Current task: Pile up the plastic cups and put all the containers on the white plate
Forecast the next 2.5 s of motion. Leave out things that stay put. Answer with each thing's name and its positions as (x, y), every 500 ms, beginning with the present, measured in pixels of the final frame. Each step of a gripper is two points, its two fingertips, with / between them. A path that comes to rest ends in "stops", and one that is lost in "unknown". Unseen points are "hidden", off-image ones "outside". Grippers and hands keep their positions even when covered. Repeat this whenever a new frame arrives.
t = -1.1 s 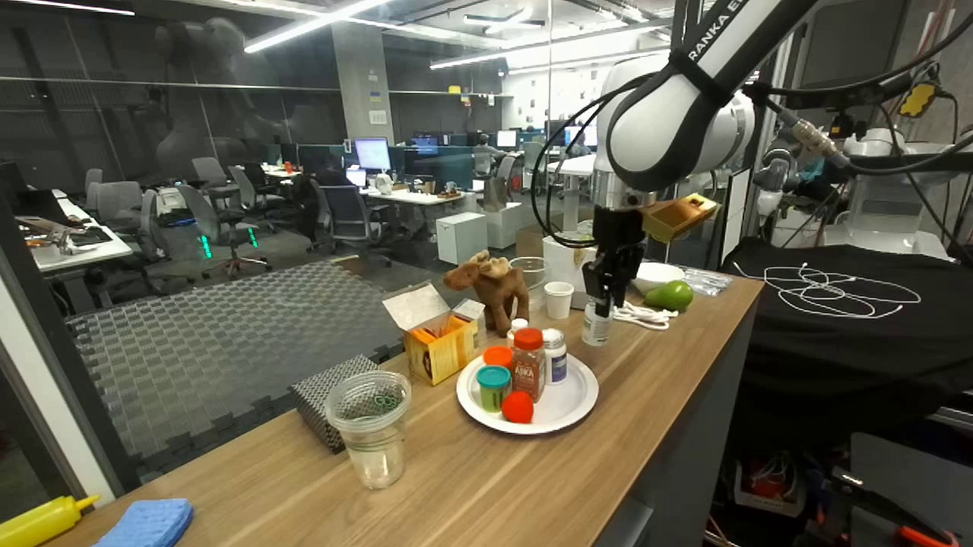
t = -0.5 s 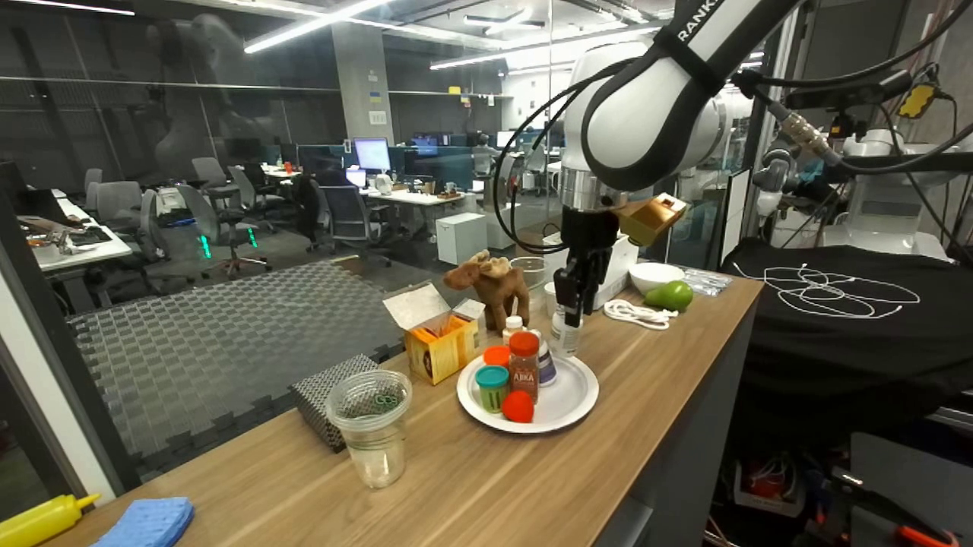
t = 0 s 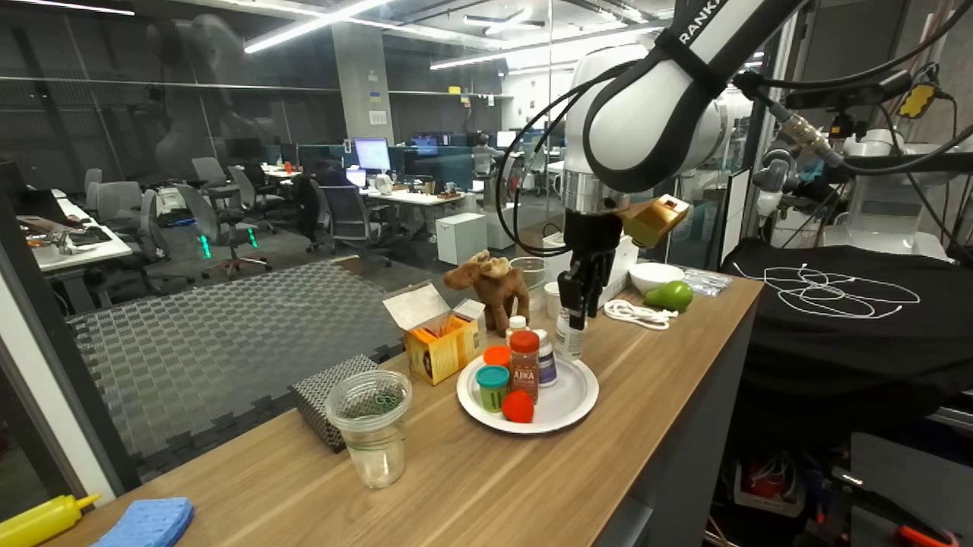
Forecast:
white pill bottle: (570, 334) (574, 351) (567, 367) (559, 381) stops
gripper: (589, 316)/(578, 327) (595, 328)/(585, 339) (588, 342)/(580, 354) (577, 359)/(570, 372) (575, 352)/(565, 372) (574, 296)/(559, 322)

